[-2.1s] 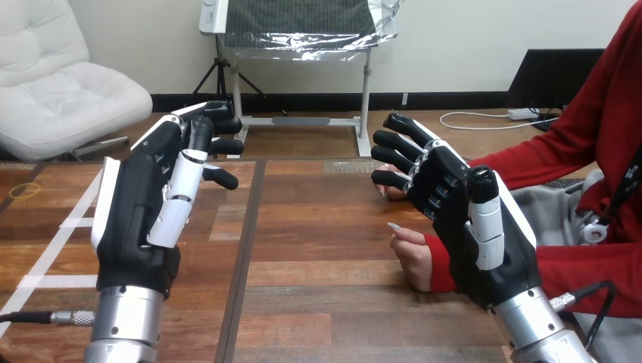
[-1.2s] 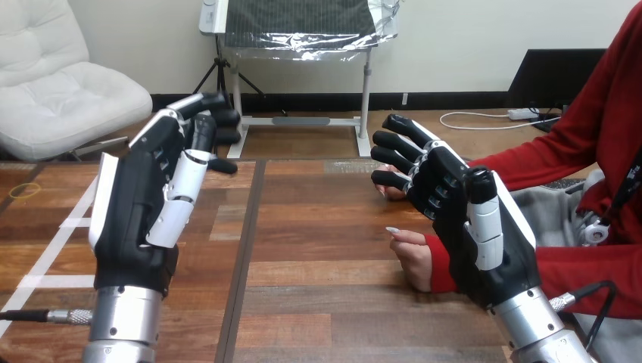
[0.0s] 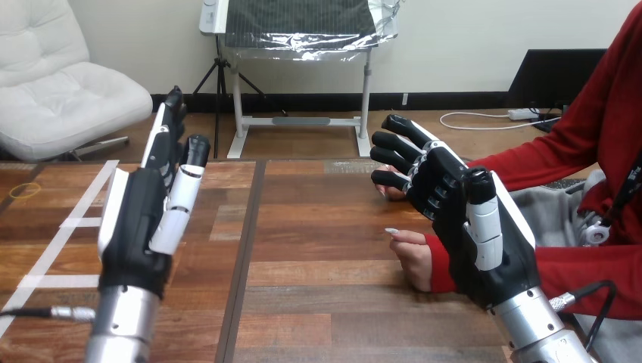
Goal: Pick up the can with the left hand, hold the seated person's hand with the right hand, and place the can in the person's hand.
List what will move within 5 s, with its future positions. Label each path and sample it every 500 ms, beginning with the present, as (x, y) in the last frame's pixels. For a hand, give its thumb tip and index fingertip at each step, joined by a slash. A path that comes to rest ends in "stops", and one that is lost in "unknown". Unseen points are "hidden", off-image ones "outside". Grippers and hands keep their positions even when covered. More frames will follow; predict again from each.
left robot hand: (199, 137)/(177, 89) (205, 137)/(175, 92) (198, 130)/(156, 87) (185, 124)/(139, 87) (181, 123)/(132, 88) (188, 127)/(139, 93) (196, 132)/(150, 98) (200, 134)/(156, 102) (195, 127)/(147, 90) (192, 131)/(145, 95) (189, 134)/(142, 99)
right robot hand: (478, 170)/(384, 120) (478, 170)/(384, 120) (475, 171)/(382, 122) (475, 173)/(381, 124) (474, 174)/(378, 126) (473, 174)/(376, 127) stops

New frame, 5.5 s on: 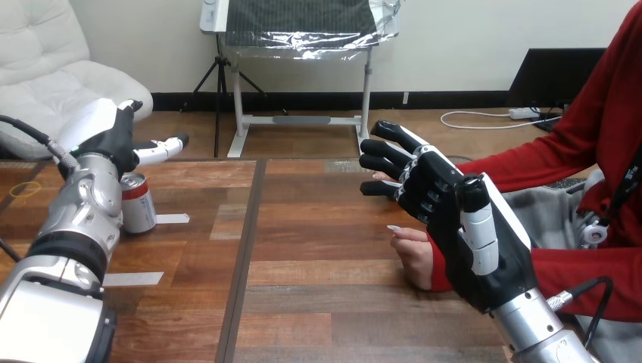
left robot hand: (187, 137)/(139, 103) (185, 142)/(139, 107) (181, 151)/(131, 119) (177, 160)/(124, 133) (173, 169)/(118, 147) (175, 174)/(127, 163) (177, 178)/(130, 172) (177, 183)/(128, 176) (178, 185)/(126, 175) stops
right robot hand: (470, 178)/(373, 127) (472, 178)/(374, 127) (474, 178)/(375, 126) (478, 178)/(379, 123) (483, 177)/(383, 121) (488, 174)/(387, 118) (495, 171)/(391, 118) stops

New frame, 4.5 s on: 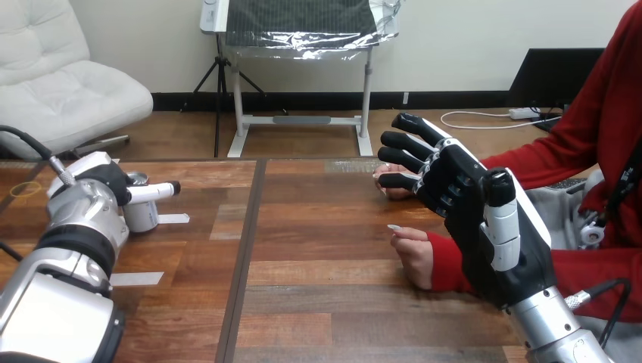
left robot hand: (180, 187)/(124, 174) (180, 188)/(124, 172) (185, 183)/(127, 162) (191, 171)/(131, 136) (194, 147)/(142, 117) (198, 107)/(155, 78) (203, 66)/(157, 22) (204, 67)/(155, 19) (200, 96)/(151, 51) (197, 124)/(146, 82) (195, 134)/(146, 86)

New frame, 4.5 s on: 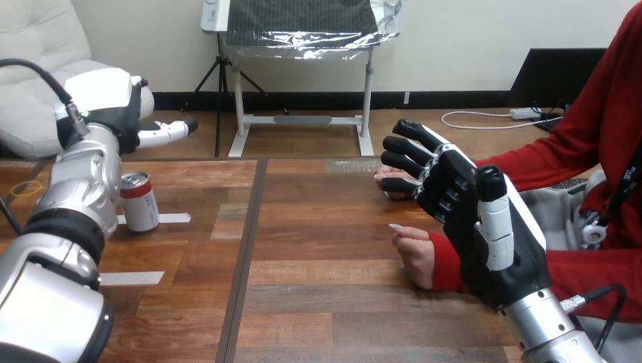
left robot hand: (197, 124)/(146, 82) (195, 134)/(146, 86) (193, 144)/(145, 90) (192, 153)/(144, 94) (191, 160)/(145, 101) (193, 162)/(147, 105) (194, 165)/(147, 109) (195, 173)/(148, 122) (197, 183)/(148, 137) (199, 193)/(148, 151) (203, 204)/(150, 167)

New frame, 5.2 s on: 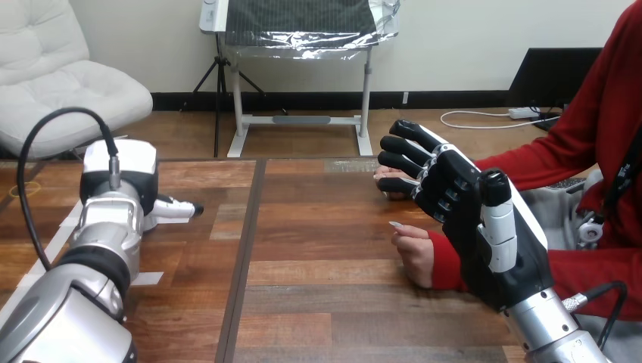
red and white can: (139, 203) (139, 203) (139, 203) (139, 203) (139, 204) (139, 208) (139, 211) (139, 214) stops
left robot hand: (203, 209)/(150, 174) (199, 218)/(146, 187) (198, 216)/(145, 186) (197, 214)/(143, 185) (196, 209)/(142, 183) (194, 207)/(142, 183) (192, 205)/(142, 183) (191, 200)/(143, 180) (191, 192)/(145, 174) (191, 184)/(148, 169) (191, 166)/(150, 152)

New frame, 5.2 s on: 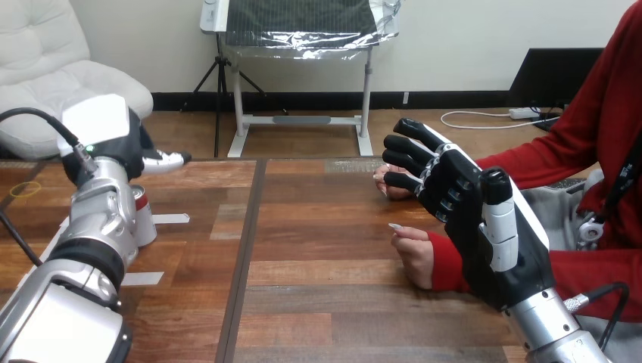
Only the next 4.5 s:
left robot hand: (191, 156)/(151, 142) (192, 146)/(147, 110) (190, 148)/(138, 99) (195, 155)/(134, 111) (196, 156)/(129, 119) (191, 156)/(124, 129) (183, 164)/(113, 139) (175, 177)/(103, 148) (172, 187)/(102, 153) (169, 197)/(105, 158)

